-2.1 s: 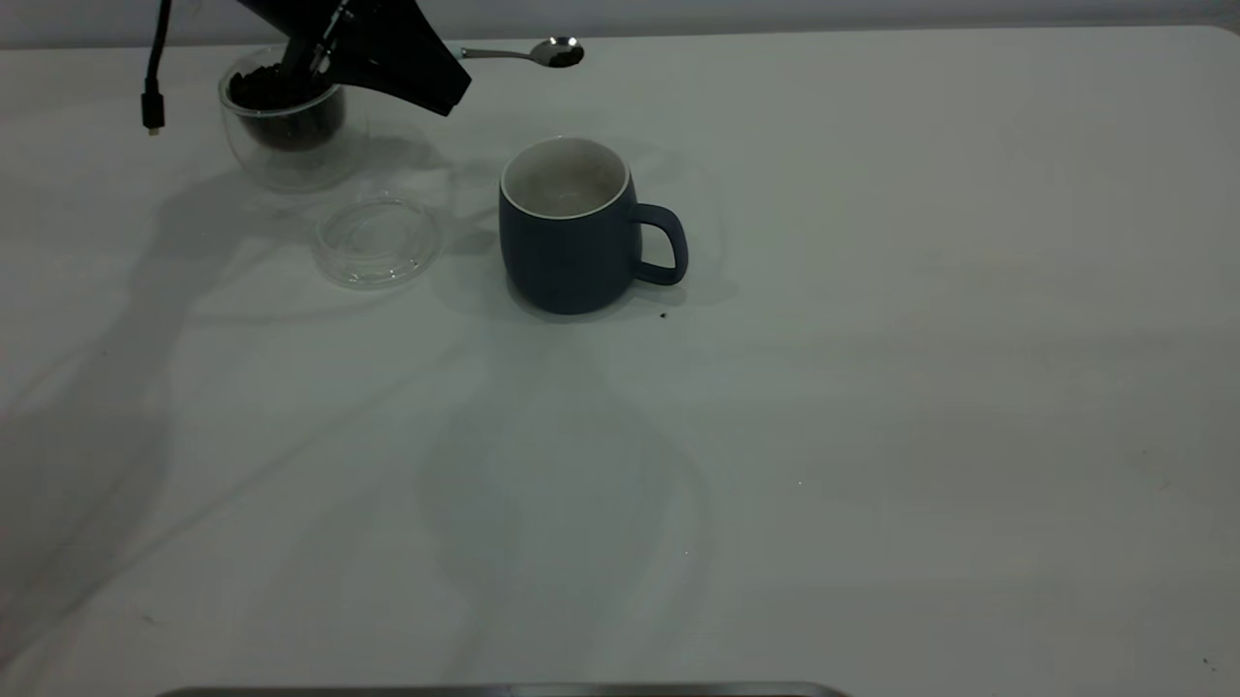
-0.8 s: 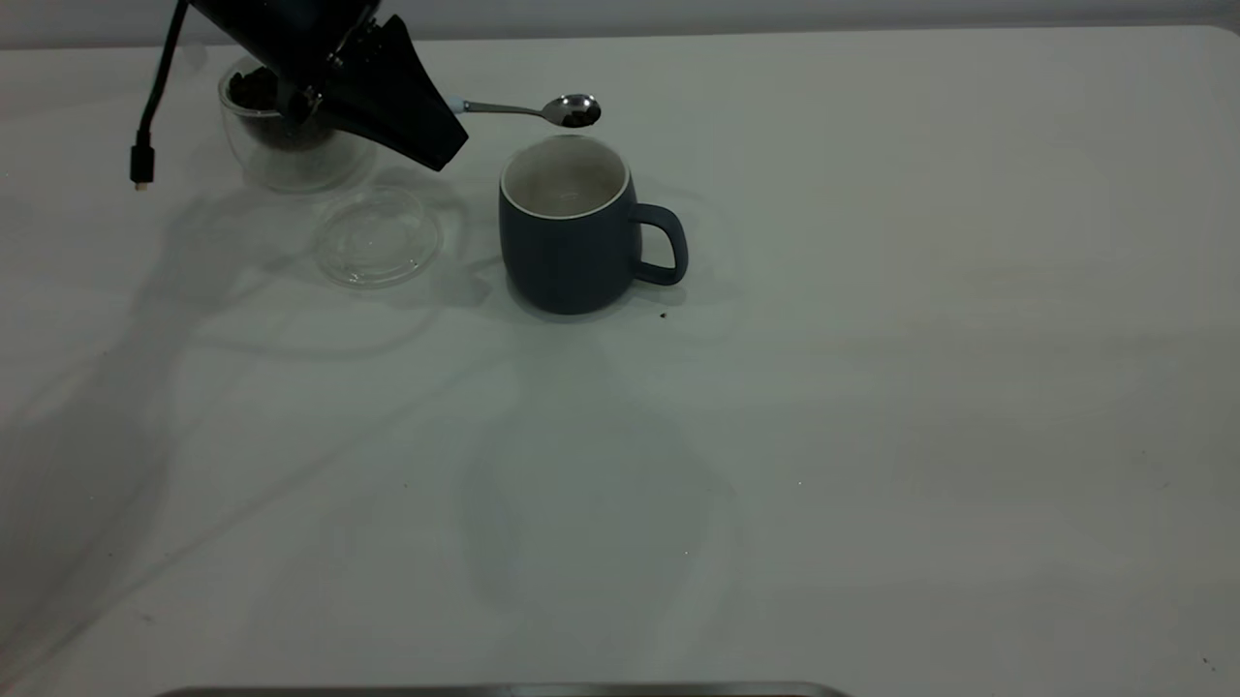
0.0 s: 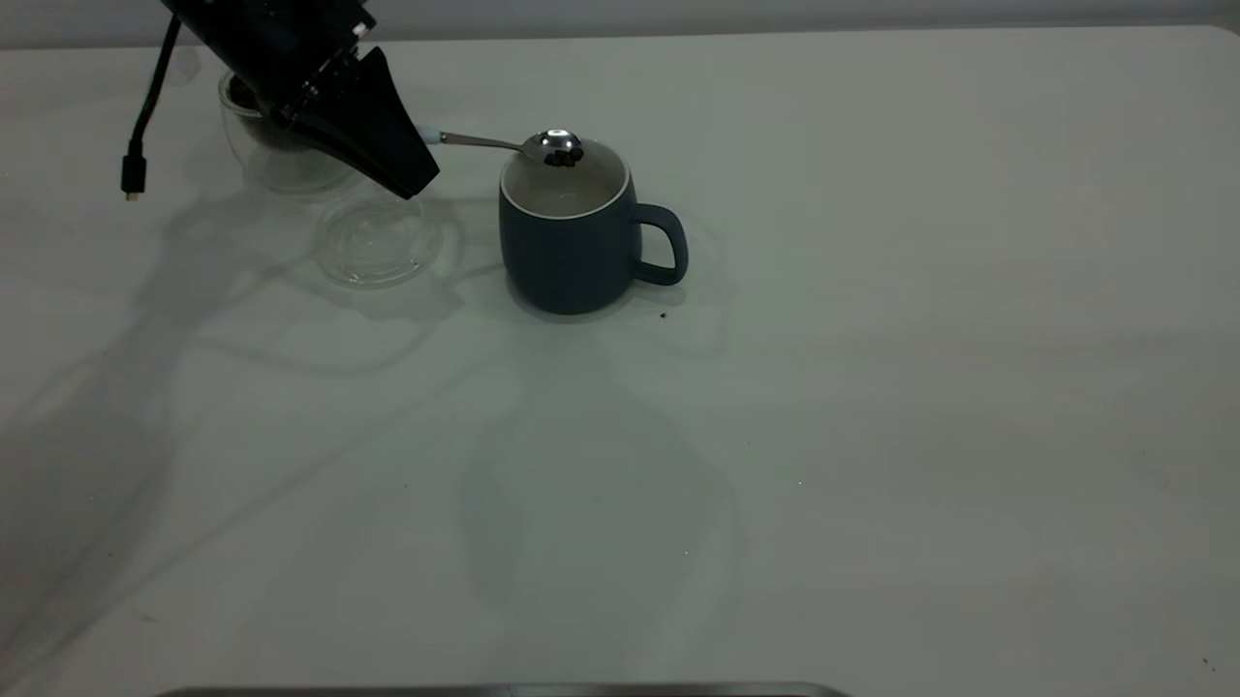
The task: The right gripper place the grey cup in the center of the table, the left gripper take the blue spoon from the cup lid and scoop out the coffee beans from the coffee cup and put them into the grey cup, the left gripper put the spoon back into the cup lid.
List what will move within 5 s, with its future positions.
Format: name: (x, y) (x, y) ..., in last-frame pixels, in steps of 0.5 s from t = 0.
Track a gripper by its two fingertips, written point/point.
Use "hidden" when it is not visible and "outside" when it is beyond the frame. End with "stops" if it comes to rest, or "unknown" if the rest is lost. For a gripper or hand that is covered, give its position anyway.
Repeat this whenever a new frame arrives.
metal spoon with light blue handle: (482, 141) (488, 142) (485, 153) (471, 75) (457, 4) (221, 29) (290, 140) (297, 198) (322, 219) stops
robot's left gripper: (422, 172)/(426, 168) (426, 176)/(429, 175) (424, 187)/(427, 188) (434, 183)/(438, 184) (352, 1)/outside (144, 19)/(148, 11) (236, 198)/(239, 191) (252, 237)/(256, 229) (297, 253)/(301, 244) (314, 255)/(317, 246) (314, 261)/(317, 251)

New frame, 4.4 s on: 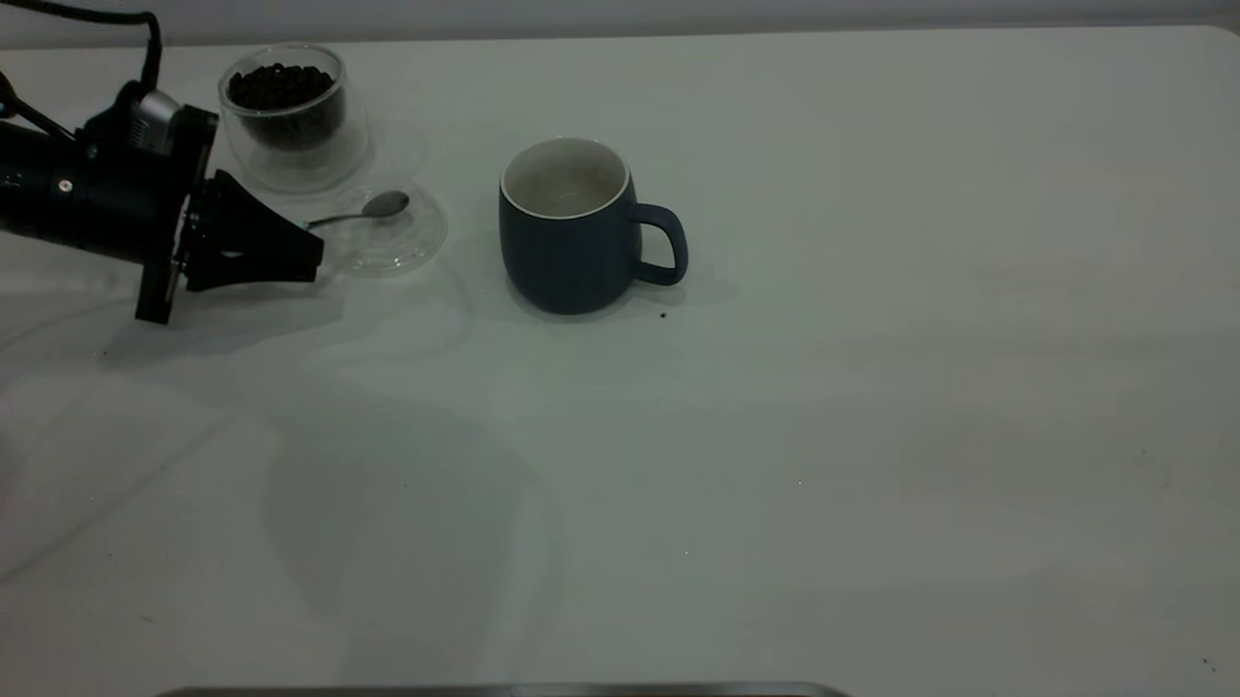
robot's left gripper: (312, 255)/(316, 245) (314, 260)/(317, 250) (309, 263)/(313, 253) (311, 250)/(315, 240) (309, 255)/(317, 235) (303, 274)/(325, 213) (257, 281)/(273, 217) (128, 262)/(131, 190) outside outside outside

